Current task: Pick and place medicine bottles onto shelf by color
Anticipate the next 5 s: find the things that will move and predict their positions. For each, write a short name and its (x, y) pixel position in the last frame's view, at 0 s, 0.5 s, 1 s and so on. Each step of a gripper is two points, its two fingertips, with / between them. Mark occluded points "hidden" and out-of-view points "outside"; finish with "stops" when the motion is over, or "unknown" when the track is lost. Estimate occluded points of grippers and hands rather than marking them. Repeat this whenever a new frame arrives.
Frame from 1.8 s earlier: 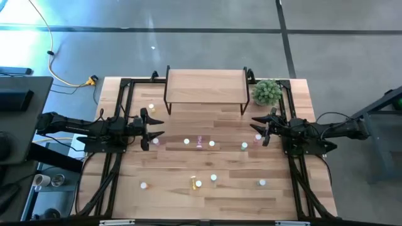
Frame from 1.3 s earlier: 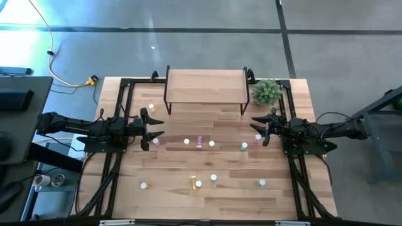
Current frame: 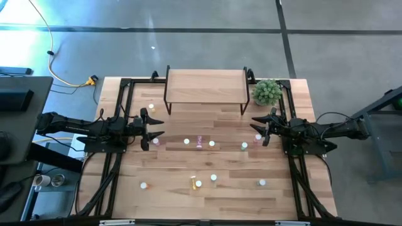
robot's left gripper: (164, 124)/(165, 132) (164, 124)/(165, 132) (164, 123)/(165, 132) (164, 121)/(165, 130) (163, 119)/(164, 128) (159, 126)/(159, 135) (157, 134)/(158, 142) (156, 135)/(158, 143) stops

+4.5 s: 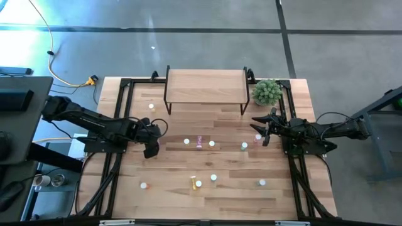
pink medicine bottle: (156, 142) (156, 142) (158, 141) (161, 113) (165, 86) (168, 63) hidden hidden hidden hidden hidden
robot's left gripper: (155, 136)/(157, 143) (156, 138)/(157, 142) (158, 138)/(159, 142) (167, 117)/(168, 121) (158, 74)/(161, 78) (168, 55)/(171, 58) (172, 66)/(175, 69) (176, 73)/(178, 76) stops

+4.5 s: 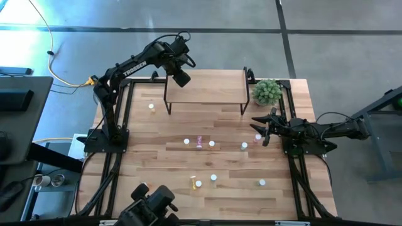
robot's left gripper: (176, 75)/(179, 78) (176, 75)/(179, 78) (175, 73)/(179, 78) (177, 64)/(181, 69) (181, 67)/(185, 73) (187, 90)/(189, 96) (183, 109)/(185, 115) (179, 121)/(181, 128) (180, 121)/(182, 127) (179, 115)/(181, 121) (179, 113)/(181, 119)
robot's right gripper: (250, 124)/(251, 118) (250, 124)/(251, 118) (250, 124)/(251, 118) (250, 124)/(251, 118) (250, 124)/(251, 118) (250, 124)/(251, 118) (250, 122)/(252, 117) (252, 119)/(253, 115) (256, 116)/(256, 110) (246, 121)/(247, 113) (229, 132)/(230, 122)

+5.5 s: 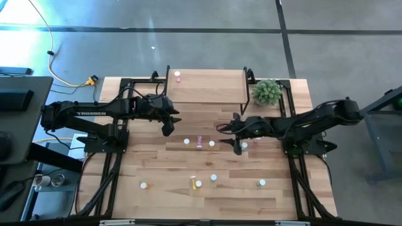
orange medicine bottle: (212, 144) (212, 144) (212, 144) (212, 144) (212, 144) (212, 137) (222, 113) (232, 89) (239, 70) (237, 73) (235, 77)
robot's right gripper: (218, 140)/(218, 131) (211, 146)/(211, 137) (209, 149)/(209, 140) (210, 149)/(210, 141) (210, 147)/(210, 142) (210, 137)/(210, 133) (219, 103)/(220, 99) (233, 74)/(235, 71) (237, 70)/(240, 67) (233, 76)/(235, 73) (232, 78)/(235, 75)

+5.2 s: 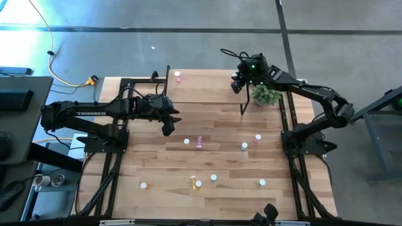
white-capped medicine bottle: (187, 143) (187, 143) (187, 143) (187, 143) (187, 143) (187, 143) (187, 143) (187, 143) (187, 143) (189, 139) (195, 113)
robot's left gripper: (179, 113)/(181, 119) (179, 113)/(181, 119) (178, 115)/(180, 121) (177, 128)/(178, 134) (181, 134)/(182, 141) (184, 137)/(185, 143) (187, 139)/(187, 145) (187, 139)/(187, 145) (187, 140)/(187, 144) (190, 136)/(190, 141) (194, 115)/(195, 120)
robot's right gripper: (232, 78)/(235, 75) (231, 77)/(235, 73) (230, 71)/(235, 66) (229, 77)/(232, 71) (231, 74)/(234, 68) (234, 73)/(238, 68) stops

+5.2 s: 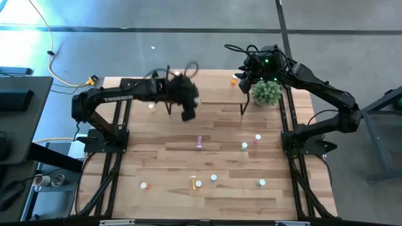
white-capped medicine bottle: (197, 102) (189, 71) (192, 71) (194, 75) (194, 76) (195, 77) (195, 77) hidden hidden (195, 77) hidden
robot's left gripper: (196, 97)/(198, 102) (187, 61)/(190, 65) (191, 71)/(193, 75) (192, 76)/(194, 80) (193, 77)/(195, 81) (193, 77)/(195, 81) (193, 75)/(196, 80) (194, 73)/(198, 78) (195, 66)/(199, 71) (194, 80)/(197, 85) (197, 89)/(199, 95)
robot's right gripper: (235, 74)/(238, 69) (235, 74)/(238, 69) (235, 74)/(239, 69) (236, 76)/(239, 71) (236, 76)/(239, 71) (236, 76)/(239, 71) (236, 76)/(239, 71) (236, 76)/(239, 71) (236, 78)/(239, 73) (232, 97)/(235, 91) (230, 117)/(232, 112)

